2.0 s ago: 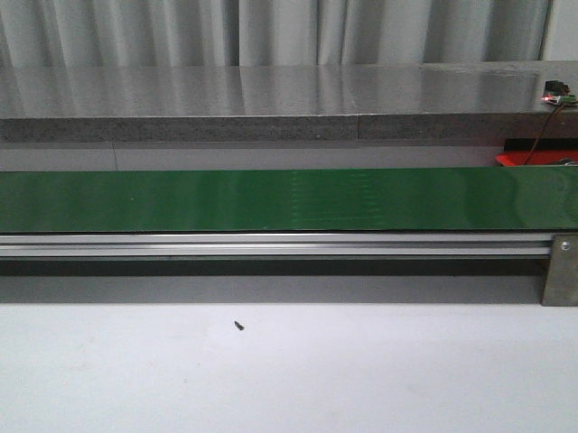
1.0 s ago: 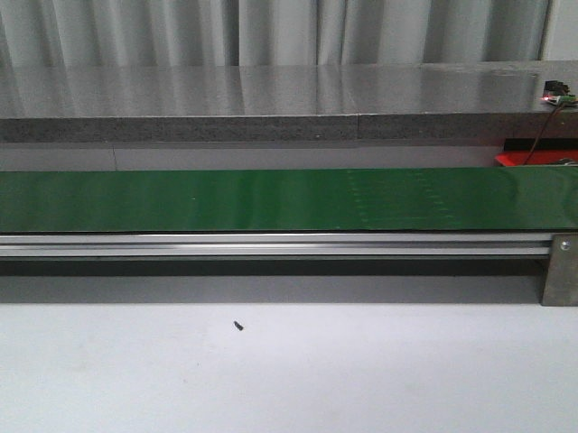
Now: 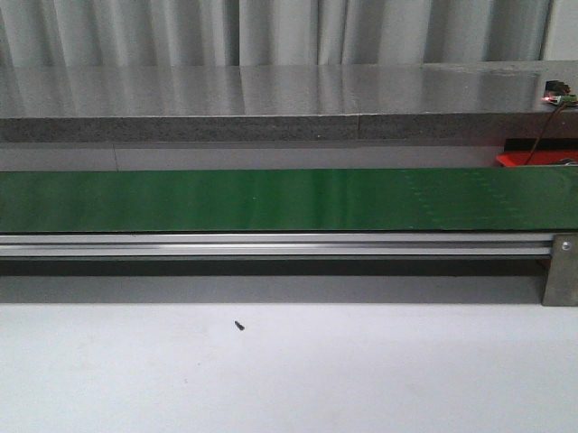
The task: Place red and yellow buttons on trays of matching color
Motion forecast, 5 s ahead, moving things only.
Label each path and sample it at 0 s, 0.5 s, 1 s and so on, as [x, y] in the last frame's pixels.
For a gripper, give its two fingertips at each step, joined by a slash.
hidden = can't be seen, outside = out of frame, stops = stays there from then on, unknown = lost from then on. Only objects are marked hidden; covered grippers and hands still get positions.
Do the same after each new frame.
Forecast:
yellow push button: hidden hidden [0, 185] [8, 177] [27, 169] [56, 169] [89, 168] [122, 168] [156, 168] [193, 167] [226, 167]

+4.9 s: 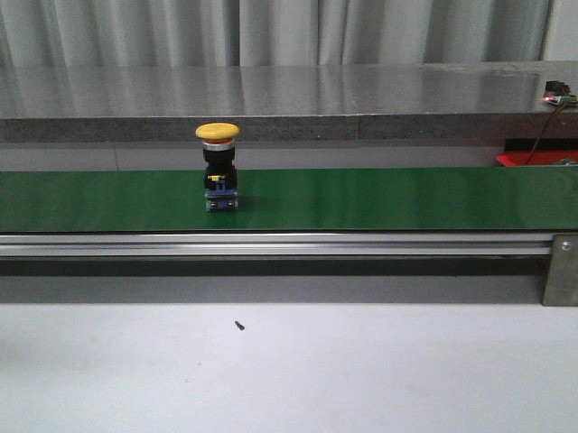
yellow push button: [219, 167] [253, 167] [285, 167] [319, 166] [353, 165] [385, 165] [415, 164] [445, 163] hidden hidden hidden
yellow push button: hidden hidden [0, 169] [26, 168] [53, 167] [81, 166] [114, 166] [148, 165] [181, 165] [214, 165] [246, 165]
robot's right gripper: outside outside outside outside outside [504, 69]/[566, 69] [426, 103]/[498, 109] [433, 150]/[473, 152] [508, 81]/[550, 85] outside outside

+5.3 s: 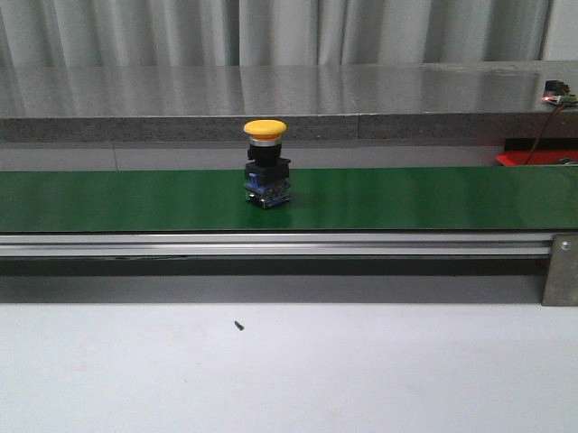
yellow push button: [266, 164] [300, 164] [333, 163] [368, 163] [400, 162] [429, 162] [492, 146] [576, 122] hidden hidden hidden
robot's right gripper: outside outside outside [524, 137]/[562, 131] [429, 112]/[471, 113] [417, 149]/[448, 147] [454, 126]/[484, 126] outside outside outside outside

